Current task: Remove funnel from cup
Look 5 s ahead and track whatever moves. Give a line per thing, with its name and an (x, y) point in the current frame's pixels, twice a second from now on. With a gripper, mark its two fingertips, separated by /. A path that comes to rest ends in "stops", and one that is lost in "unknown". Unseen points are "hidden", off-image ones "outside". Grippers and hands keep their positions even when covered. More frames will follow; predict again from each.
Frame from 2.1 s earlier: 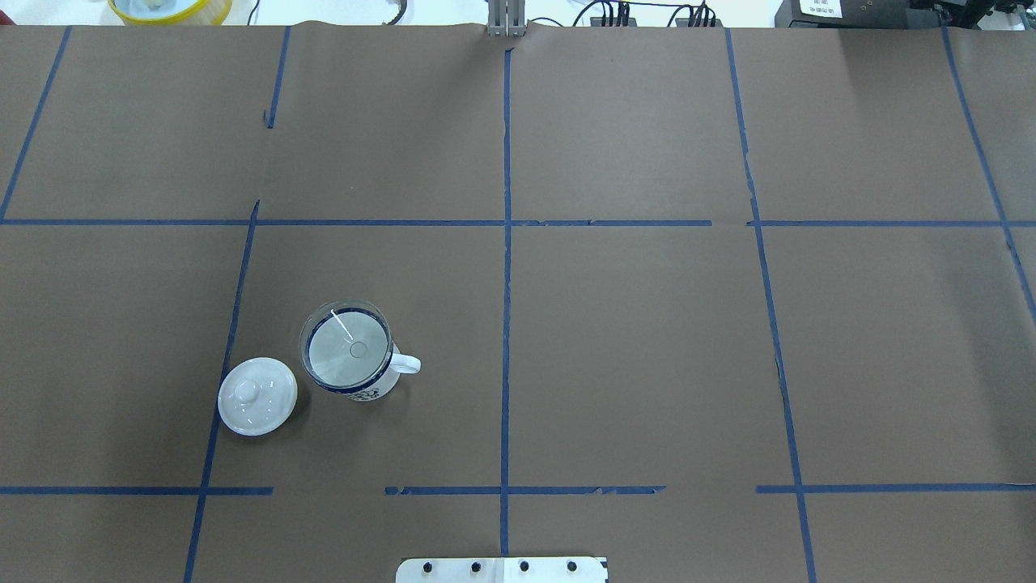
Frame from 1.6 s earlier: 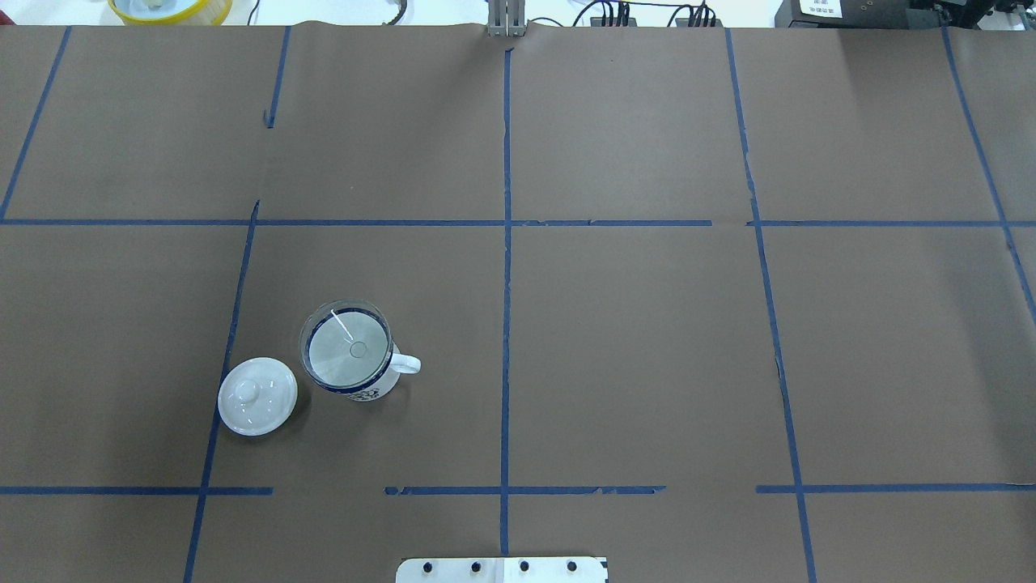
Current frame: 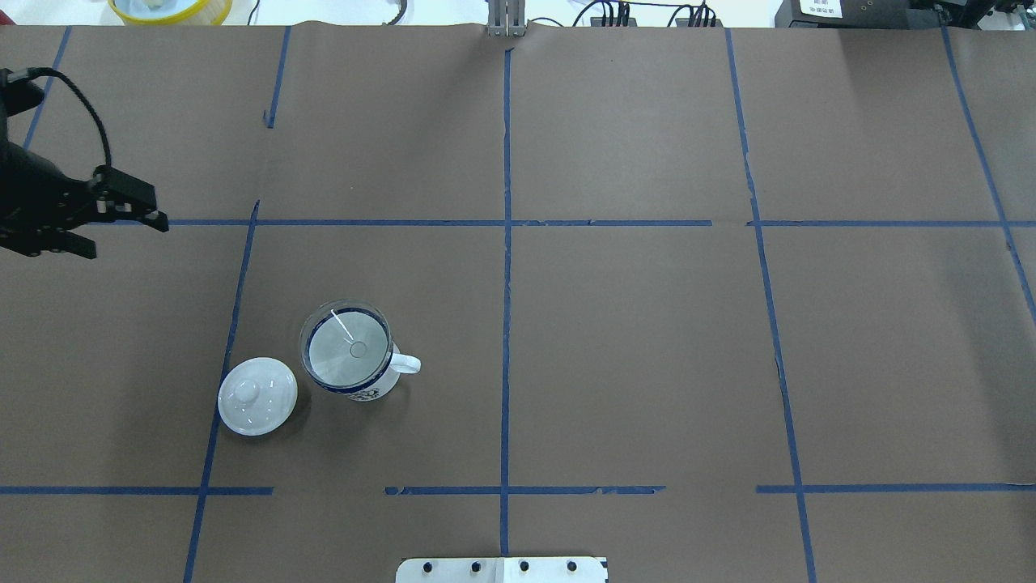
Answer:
clear glass funnel: (346, 343) (346, 343) (346, 343) (346, 343) (346, 343) (342, 342) (333, 278) (335, 197) (353, 144) (354, 125) (347, 123)
robot's left gripper: (154, 254)/(221, 224) (291, 282)/(350, 237) (339, 314)/(382, 262) (350, 335)/(386, 290) (364, 330)/(383, 308) (374, 319)/(376, 317) (355, 255)/(357, 253) (360, 142)/(362, 139) (376, 96)/(377, 93) (353, 80)/(353, 77) (340, 81)/(340, 79)

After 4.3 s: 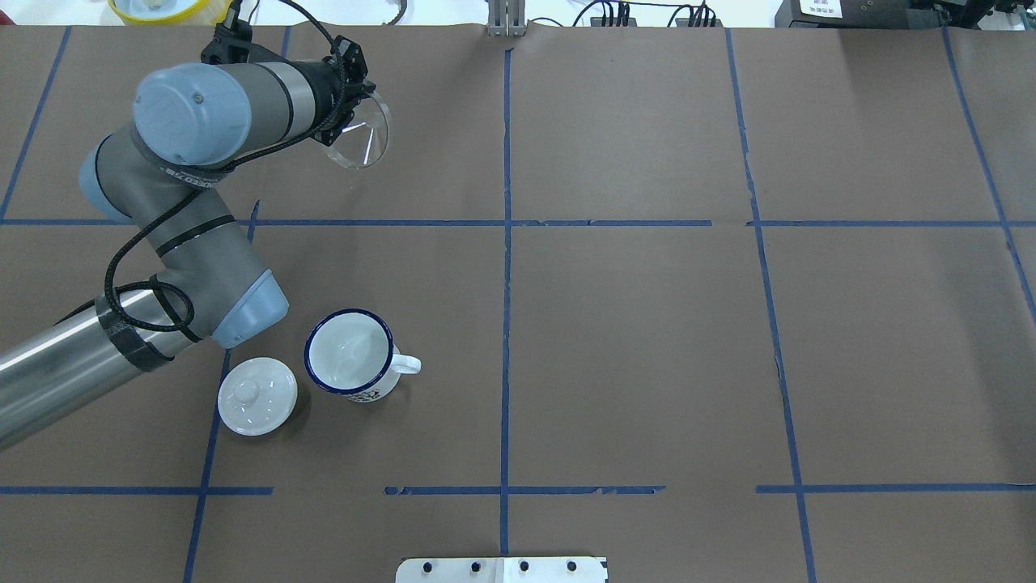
clear glass funnel: (358, 131) (350, 121) (343, 127) (350, 148) (351, 159) stops
robot's left gripper: (361, 83)/(362, 80) (345, 79)/(345, 76) (339, 87)/(339, 85) (347, 113)/(348, 111) (346, 124)/(346, 121) (346, 128)/(346, 126) (347, 141)/(347, 119) (323, 180)/(330, 129) (276, 235)/(296, 186) (233, 285)/(272, 241) (206, 354)/(256, 313)

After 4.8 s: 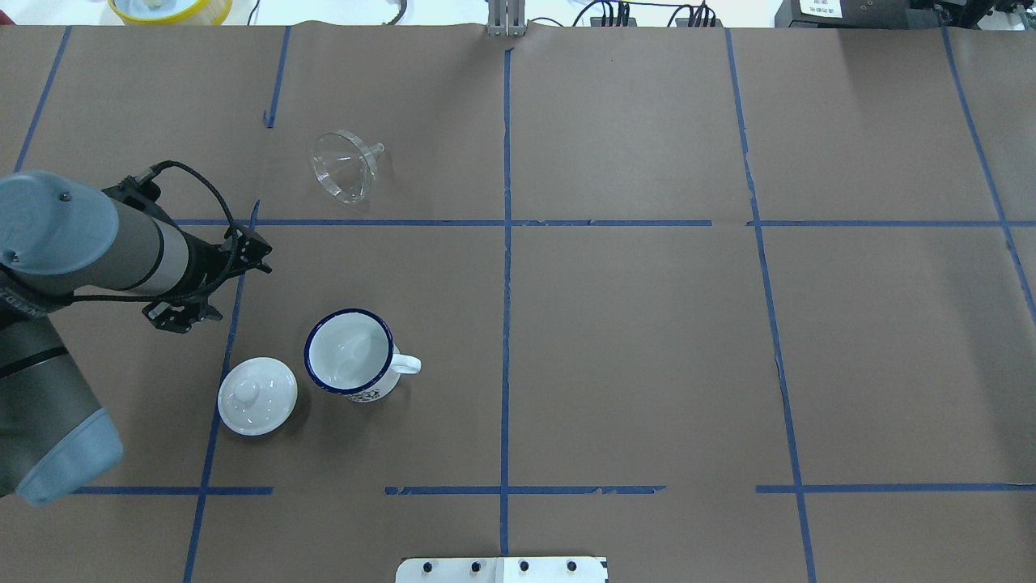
white round lid with knob: (257, 397) (257, 397) (257, 397) (257, 397) (257, 397) (254, 398) (254, 398) (254, 398) (254, 398) (242, 377) (229, 350)
robot's left gripper: (213, 328)/(260, 286) (202, 374)/(253, 333) (198, 386)/(250, 345) (211, 400)/(261, 361) (228, 414)/(269, 384) (235, 416)/(266, 394) (235, 413)/(267, 391) (232, 409)/(265, 386) (233, 408)/(261, 387) (229, 390)/(250, 374) (215, 339)/(238, 320)

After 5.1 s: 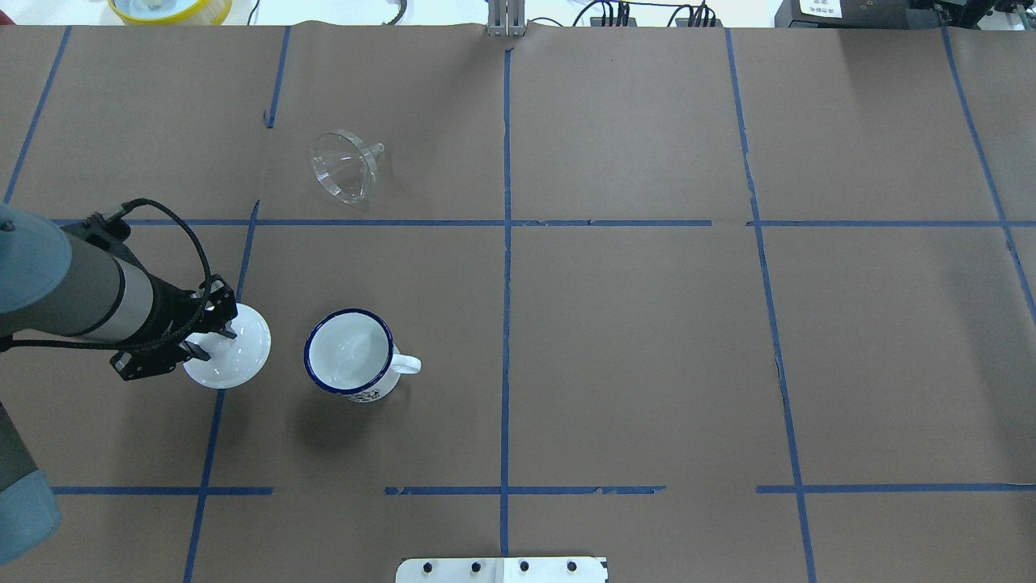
white round lid with knob: (227, 345) (309, 332) (338, 345) stops
robot's left gripper: (226, 328)/(249, 308) (294, 325)/(317, 305) (321, 348)/(343, 328) (324, 348)/(346, 329) (328, 346)/(349, 328) (330, 346)/(352, 327) (330, 347)/(352, 328) (321, 352)/(358, 321) (318, 353)/(360, 318) (293, 315)/(339, 284) (160, 214)/(224, 193)

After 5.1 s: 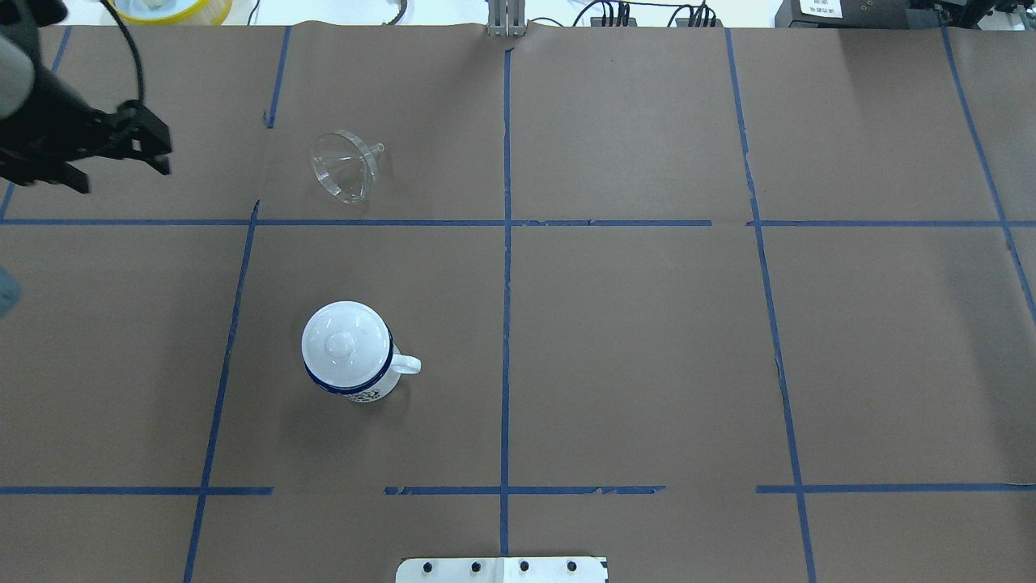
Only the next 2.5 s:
robot's left gripper: (109, 193)/(179, 175) outside outside outside outside outside

